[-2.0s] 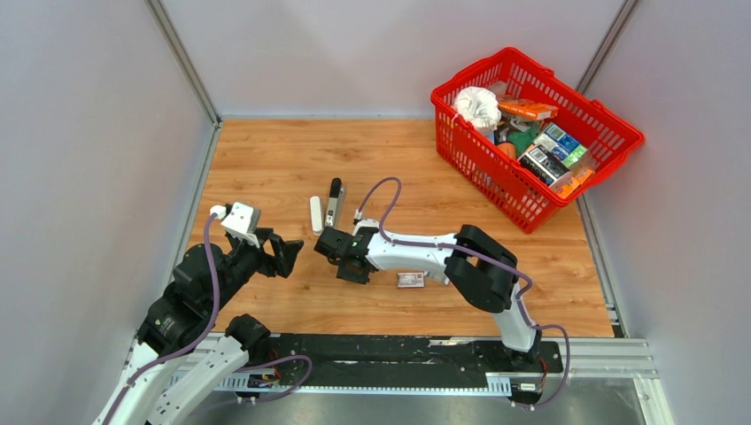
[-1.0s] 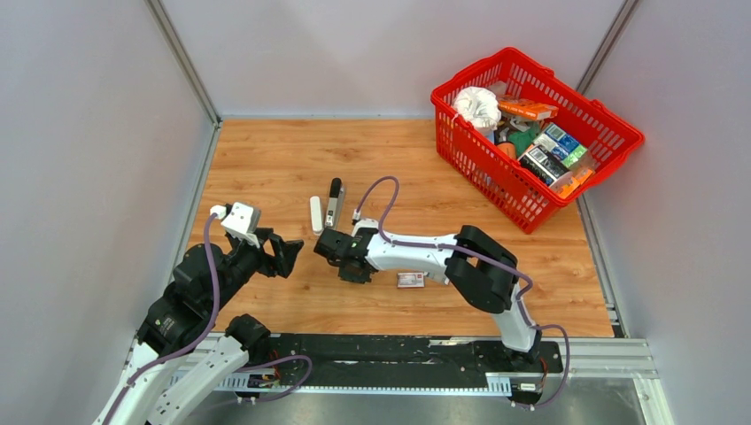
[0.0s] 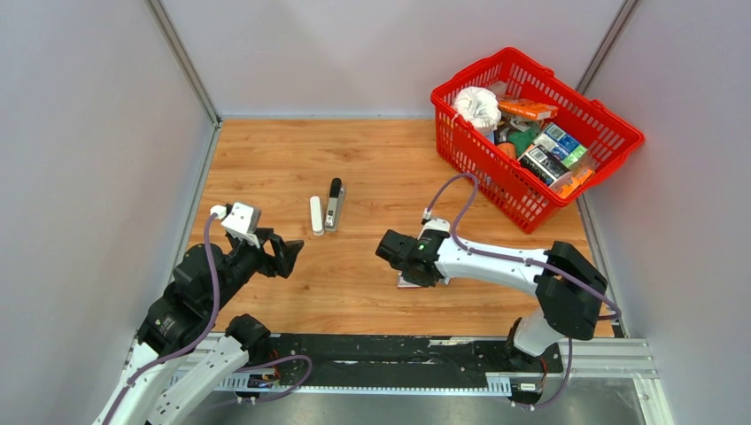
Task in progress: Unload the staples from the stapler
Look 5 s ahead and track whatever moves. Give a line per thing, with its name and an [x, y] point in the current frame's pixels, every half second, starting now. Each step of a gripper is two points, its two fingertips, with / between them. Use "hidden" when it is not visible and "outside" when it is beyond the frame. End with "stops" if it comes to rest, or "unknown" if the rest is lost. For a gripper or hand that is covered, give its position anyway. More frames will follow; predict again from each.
robot's left gripper: [275, 229]/[302, 240] [275, 229]/[302, 240] [275, 229]/[303, 240] [275, 229]/[303, 240] [275, 229]/[303, 240] [276, 229]/[303, 240] [276, 229]/[304, 240] [285, 231]/[312, 242] [306, 242]/[327, 249] [323, 248]/[339, 252] [328, 247]/[342, 251]
robot's right gripper: [417, 276]/[420, 277] [437, 274]/[440, 276] [440, 270]/[442, 272] [441, 272]/[444, 274] [440, 274]/[444, 276] [438, 274]/[445, 277] [437, 271]/[447, 276] [441, 266]/[452, 272] [454, 273]/[466, 279] [450, 271]/[460, 276] [451, 276]/[459, 279]

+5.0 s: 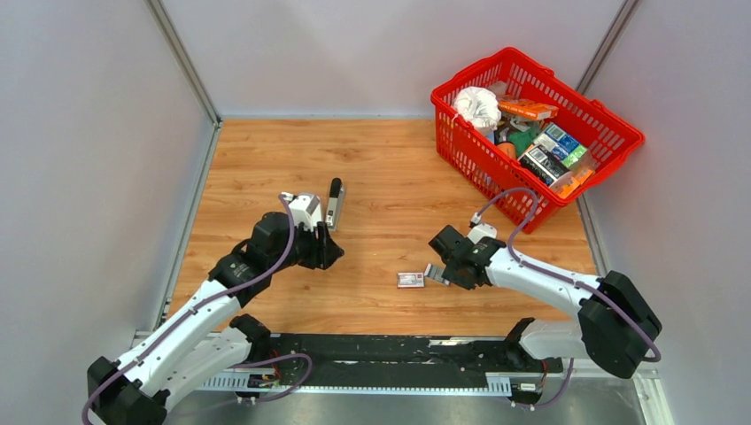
small inner tray of staples: [438, 276] [438, 276] [437, 275] [437, 275] [437, 275] [438, 278] [438, 280] [438, 281] [436, 280] [431, 281] [425, 284]
robot's left gripper: [328, 247]/[343, 251] [330, 246]/[344, 249] [331, 246]/[345, 250] [331, 247]/[345, 250] [335, 251]/[348, 254] [346, 261]/[359, 264] [358, 271]/[362, 272] [367, 276]/[367, 276] [373, 280]/[373, 280] [383, 277]/[383, 277] [384, 278]/[384, 278]
robot's right gripper: [451, 276]/[459, 279] [450, 275]/[457, 278] [448, 275]/[453, 278] [449, 276]/[450, 276] [449, 276]/[449, 276] [453, 281]/[453, 281] [453, 283]/[453, 283] [452, 283]/[452, 283] [450, 281]/[450, 281] [443, 281]/[443, 281] [437, 284]/[437, 284]

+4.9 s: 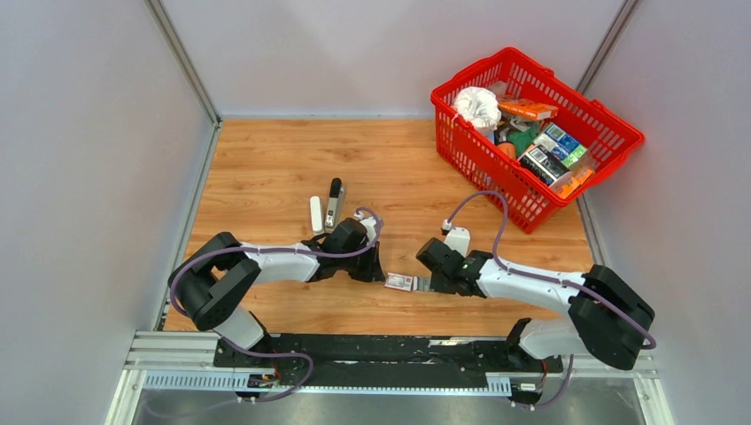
small inner tray of staples: [425, 284] [425, 285] [427, 289] [423, 287] [421, 284] [420, 281] [417, 279] [411, 279] [407, 279] hidden hidden
robot's right gripper: [438, 284]/[438, 284] [439, 285]/[439, 285] [440, 288]/[440, 288] [436, 286]/[437, 286] [435, 284]/[435, 284] [433, 280]/[433, 280] [429, 278]/[429, 278] [423, 276]/[423, 276] [413, 278]/[413, 278] [415, 281]/[418, 280] [421, 277]/[426, 277]

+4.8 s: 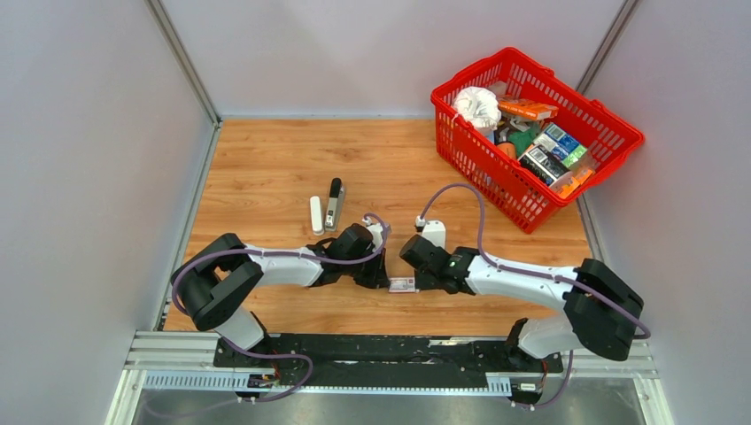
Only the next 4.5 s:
robot's left gripper: [389, 285]/[389, 285] [390, 286]/[390, 286] [390, 287]/[390, 287] [390, 288]/[390, 288] [390, 288]/[390, 288] [378, 280]/[383, 282] [360, 258]/[379, 268] [339, 236]/[363, 248] [318, 213]/[345, 227] [303, 197]/[332, 214]
robot's right gripper: [418, 279]/[424, 279] [427, 280]/[427, 280] [424, 284]/[424, 284] [416, 284]/[416, 284] [422, 284]/[422, 284] [431, 271]/[441, 271] [427, 252]/[461, 253] [424, 234]/[463, 234] [432, 211]/[474, 209] [434, 192]/[477, 190]

